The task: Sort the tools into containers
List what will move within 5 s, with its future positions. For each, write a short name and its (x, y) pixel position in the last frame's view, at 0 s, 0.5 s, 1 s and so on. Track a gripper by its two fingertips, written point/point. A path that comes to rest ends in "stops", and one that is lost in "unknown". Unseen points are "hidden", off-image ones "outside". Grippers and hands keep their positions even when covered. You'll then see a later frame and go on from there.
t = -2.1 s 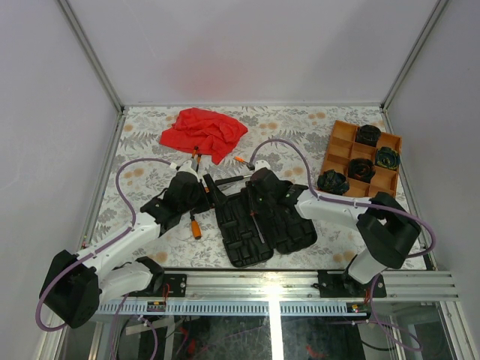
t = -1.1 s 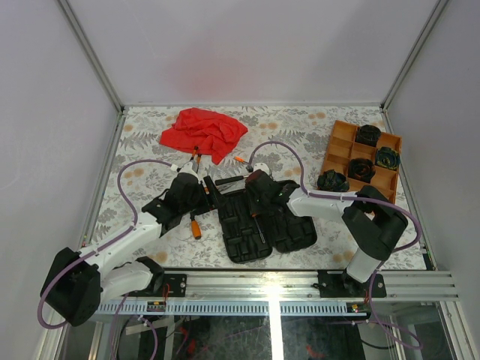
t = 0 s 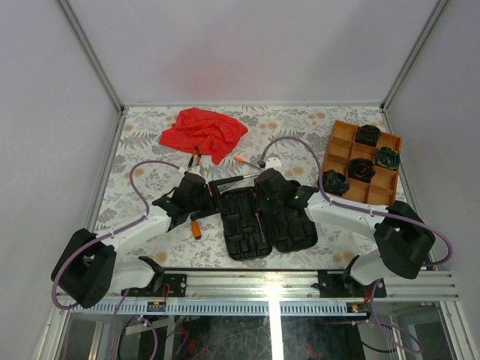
robot's left gripper: (213, 210)/(227, 206) (221, 210)/(226, 209) (226, 217)/(227, 217) (218, 218)/(224, 216) (217, 215)/(228, 211) (217, 213)/(227, 209) (221, 213)/(223, 212) stops
robot's right gripper: (256, 201)/(264, 199) (265, 210)/(268, 209) (263, 208)/(265, 207) (257, 206)/(262, 204) (257, 207)/(263, 204) (256, 208)/(263, 205) (256, 212)/(261, 209) stops

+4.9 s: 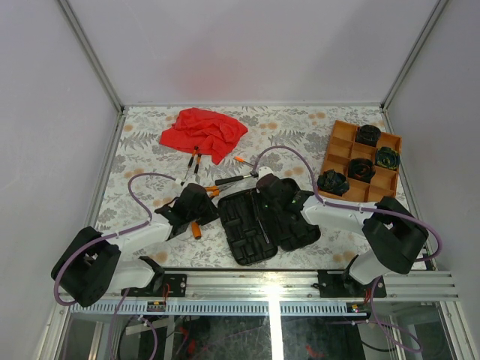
robot's left gripper: (220, 213)/(221, 213) (220, 213)/(221, 213) (221, 213)/(222, 212) (220, 212)/(221, 211) (218, 212)/(221, 211) (209, 207)/(219, 202) (206, 201)/(217, 197) (212, 201)/(224, 197) (233, 204)/(241, 202) (240, 203)/(247, 200) (243, 204)/(250, 202)
robot's right gripper: (251, 212)/(257, 210) (256, 215)/(260, 214) (257, 212)/(259, 211) (256, 209)/(258, 208) (258, 204)/(264, 202) (266, 211)/(273, 209) (266, 220)/(273, 217) (264, 220)/(270, 217) (266, 221)/(271, 219) stops

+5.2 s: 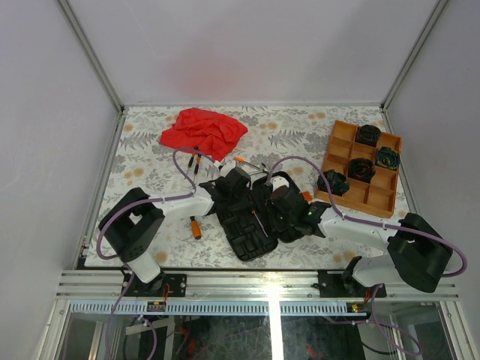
black tool case: (268, 216) (266, 216) (266, 216) (267, 215) (268, 213) (267, 211) (266, 209) (261, 205) (263, 209) (264, 216) (262, 217)
slim orange-and-black screwdriver: (255, 213) (255, 213) (255, 212) (257, 210) (258, 209) (258, 207) (258, 205) (254, 202) (256, 206) (254, 213) (255, 217)
robot's left gripper: (245, 204)/(250, 202) (247, 202)/(251, 201) (248, 202)/(251, 201) (249, 201)/(252, 200) (250, 200)/(253, 199) (252, 198)/(255, 196) (252, 196)/(255, 195) (249, 190)/(252, 189) (249, 195)/(252, 194) (244, 204)/(247, 203) (241, 207)/(244, 206)
robot's right gripper: (268, 223)/(273, 221) (265, 220)/(270, 218) (262, 225)/(265, 224) (262, 230)/(264, 229) (263, 229)/(264, 228) (264, 227)/(265, 227) (262, 226)/(263, 226) (252, 221)/(254, 221) (260, 226)/(261, 226) (263, 233)/(264, 233) (266, 234)/(269, 233)

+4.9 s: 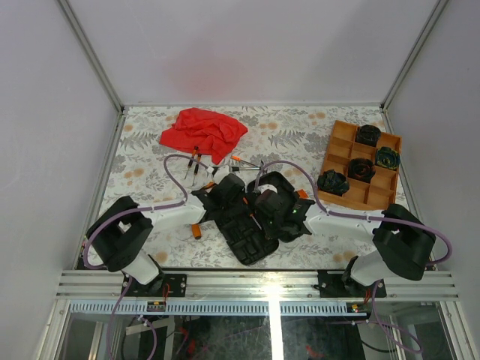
robot's left gripper: (242, 207)/(245, 206) (234, 210)/(242, 208) (236, 206)/(243, 205) (237, 209)/(243, 208) (240, 209)/(245, 209) (241, 209)/(246, 209) (240, 209)/(246, 209) (239, 209)/(245, 208) (240, 209)/(245, 208) (240, 209)/(245, 208) (243, 199)/(251, 198)
robot's right gripper: (265, 234)/(267, 234) (270, 235)/(276, 232) (268, 227)/(274, 224) (270, 230)/(275, 227) (269, 230)/(271, 229) (268, 227)/(269, 226) (269, 227)/(270, 226) (272, 230)/(273, 229) (272, 230)/(273, 228) (270, 230)/(275, 226) (272, 224)/(275, 222)

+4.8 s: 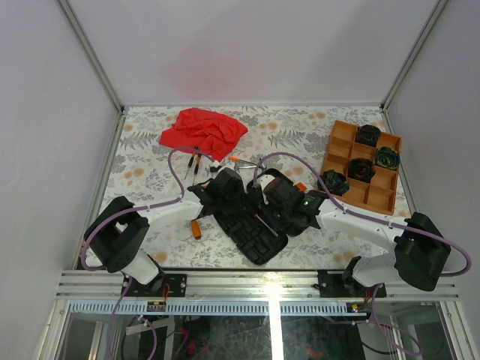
robot's left gripper: (240, 207)/(247, 206) (240, 199)/(248, 197) (236, 200)/(246, 198) (237, 199)/(245, 197) (238, 199)/(245, 197) (238, 199)/(245, 197) (238, 199)/(245, 197) (238, 198)/(245, 197) (239, 199)/(246, 197) (241, 197)/(248, 196) (244, 194)/(251, 193)
robot's right gripper: (269, 224)/(273, 221) (273, 225)/(276, 222) (271, 226)/(274, 224) (271, 227)/(273, 225) (268, 231)/(270, 230) (269, 231)/(270, 230) (269, 228)/(269, 228) (267, 226)/(267, 226) (268, 228)/(268, 228) (266, 229)/(266, 229) (261, 231)/(261, 231)

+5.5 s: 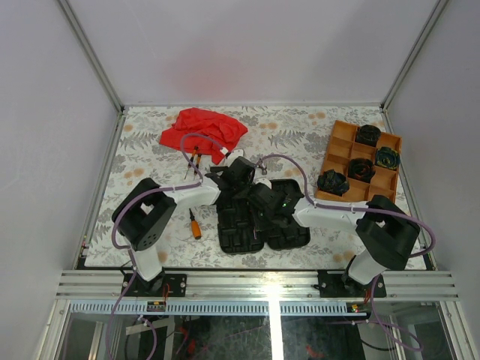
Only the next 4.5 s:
black tool case: (263, 216) (264, 221) (266, 224) (266, 225) (266, 225) (269, 221) stops
large orange-handled screwdriver: (191, 214) (191, 214) (191, 214) (191, 214) (191, 214) (191, 214) (192, 214) (196, 207) (201, 198) (218, 187)
robot's left gripper: (246, 192)/(252, 191) (249, 197)/(256, 196) (226, 181)/(236, 178) (191, 214)/(203, 210) (190, 224)/(202, 220) (190, 222)/(201, 218) (191, 221)/(200, 218) (193, 219)/(196, 217) (199, 202)/(202, 201) (219, 190)/(222, 189)
robot's right gripper: (257, 230)/(257, 230) (253, 231)/(257, 230) (262, 223)/(268, 222) (267, 223)/(273, 222) (265, 219)/(271, 218) (269, 211)/(272, 211) (270, 207)/(274, 206) (279, 204)/(283, 204) (276, 201)/(283, 200) (252, 193)/(260, 194)

